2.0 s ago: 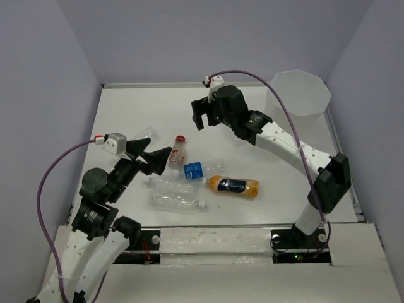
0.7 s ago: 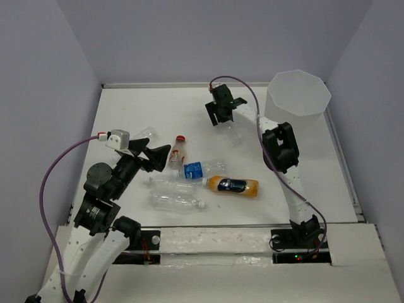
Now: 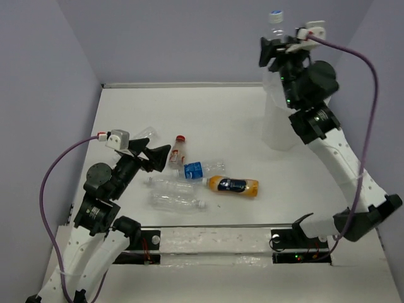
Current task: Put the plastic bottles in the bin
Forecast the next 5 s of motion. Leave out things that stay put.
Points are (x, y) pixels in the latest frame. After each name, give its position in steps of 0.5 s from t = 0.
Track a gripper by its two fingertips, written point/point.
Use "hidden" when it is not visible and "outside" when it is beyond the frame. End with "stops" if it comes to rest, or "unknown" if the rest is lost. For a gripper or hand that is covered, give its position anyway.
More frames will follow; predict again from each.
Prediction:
clear bottle with blue-topped cap: (275, 54) (307, 74) (294, 124) hidden (294, 124) (294, 124) (294, 124) hidden hidden (295, 124) (295, 124)
small red-capped bottle: (178, 151) (178, 151) (178, 151) (178, 151) (178, 152) (176, 149) (196, 120) (309, 52) hidden hidden hidden
robot's left gripper: (149, 138)/(170, 145) (149, 139)/(170, 145) (150, 139)/(170, 145) (147, 138)/(168, 144) (143, 139)/(164, 143) (143, 139)/(164, 142) (143, 139)/(164, 142) (143, 139)/(164, 143) (143, 139)/(164, 143) (119, 142)/(140, 134) (97, 150)/(115, 134)
robot's right gripper: (265, 37)/(286, 35) (300, 55)/(317, 58) (292, 55)/(316, 62) (196, 117)/(215, 114) (175, 148)/(193, 146) (173, 154)/(184, 153) (176, 129)/(187, 128) (302, 57)/(316, 63) (292, 74)/(315, 80) (173, 170)/(184, 155) (161, 215)/(168, 194)

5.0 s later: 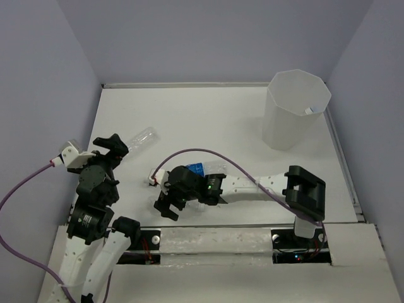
clear plastic bottle: (175, 205) (175, 205) (172, 208) (200, 122) (309, 70) (291, 103) (288, 110) stops
orange juice bottle: hidden (232, 186) (232, 186) (232, 186) (232, 186) (232, 186) (232, 186) (231, 188) (226, 198) (223, 194) (240, 133)
robot's left gripper: (97, 150)/(115, 134) (98, 150)/(116, 134) (99, 149)/(117, 134) (110, 143)/(131, 133) (126, 140)/(148, 138) (128, 139)/(150, 137) stops
robot's right gripper: (161, 215)/(168, 194) (159, 218)/(164, 198) (155, 216)/(158, 205) (186, 117)/(197, 107) (306, 51)/(320, 55) (281, 59)/(302, 61) (209, 178)/(224, 165) (215, 183)/(231, 172) (211, 205)/(226, 193) (220, 207)/(226, 201) (222, 123)/(232, 117)

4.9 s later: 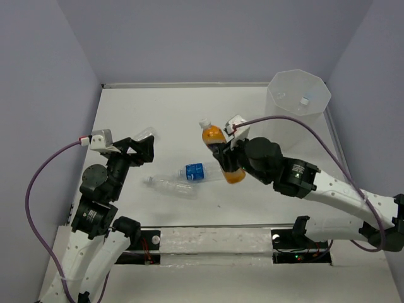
orange juice bottle: (223, 152) (306, 59) (305, 76) (296, 97) (295, 101) stops
blue-label bottle: (202, 171) (202, 171) (202, 171) (202, 171) (202, 171) (202, 172) (200, 169) (207, 149) (220, 110) (267, 92) (312, 78)
robot's right gripper: (215, 150)/(223, 143) (307, 42)/(321, 44) (302, 66)/(319, 71) (296, 64)/(315, 69) (200, 158)/(210, 147) (191, 173)/(199, 155) (197, 174)/(204, 159) (201, 161)/(209, 147) (209, 115)/(224, 102) (288, 60)/(309, 61) (305, 75)/(323, 81)

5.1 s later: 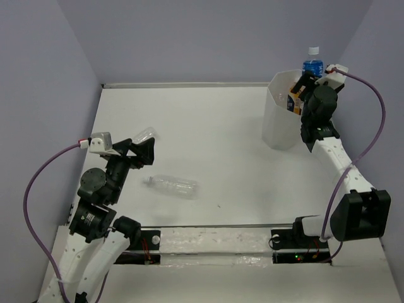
blue-label bottle: (311, 80) (306, 97) (309, 98) (309, 98) (309, 98) (309, 98) hidden hidden hidden (309, 98) (310, 98)
clear plastic bottle: (172, 185) (172, 185) (172, 185) (171, 185) (173, 175) (258, 91) (299, 61) (287, 84) (281, 98) stops
robot's left gripper: (131, 138)/(153, 137) (131, 138)/(153, 137) (123, 140)/(145, 135) (109, 147)/(128, 134) (106, 148)/(125, 134) (113, 147)/(130, 133) (129, 151)/(143, 136) (130, 155)/(141, 138) (122, 161)/(130, 142) (124, 156)/(130, 138) (121, 148)/(125, 135)
robot's right gripper: (305, 76)/(325, 84) (309, 72)/(330, 81) (190, 141)/(204, 128) (162, 183)/(170, 165) (160, 183)/(163, 177) (218, 93)/(229, 88) (293, 53)/(305, 55) (283, 63)/(305, 71) (289, 63)/(311, 70) (255, 97)/(273, 93) (234, 113)/(249, 104)

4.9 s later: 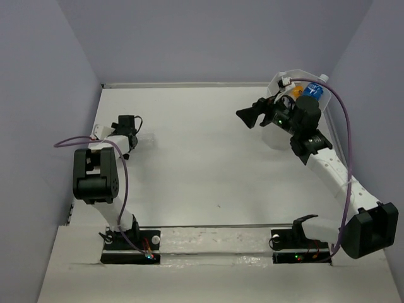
clear plastic bottle: (134, 144) (134, 143) (174, 141) (188, 158) (199, 163) (209, 140) (277, 80) (294, 79) (294, 85) (293, 89) (294, 91)
robot's left gripper: (123, 152)/(127, 135) (125, 145)/(131, 132) (168, 136)/(178, 130) (191, 149)/(200, 153) (197, 154)/(205, 161) (194, 151)/(206, 159) (191, 156)/(204, 164) (191, 156)/(204, 166) (190, 156)/(203, 165) (186, 156)/(201, 162) (188, 150)/(202, 154)
robot's right gripper: (236, 111)/(251, 104) (221, 116)/(235, 106) (213, 123)/(227, 117) (196, 135)/(209, 129) (186, 140)/(196, 136) (199, 122)/(205, 120) (295, 29)/(306, 31) (310, 48)/(321, 50) (303, 61)/(314, 62) (296, 63)/(320, 68) (296, 55)/(322, 59)

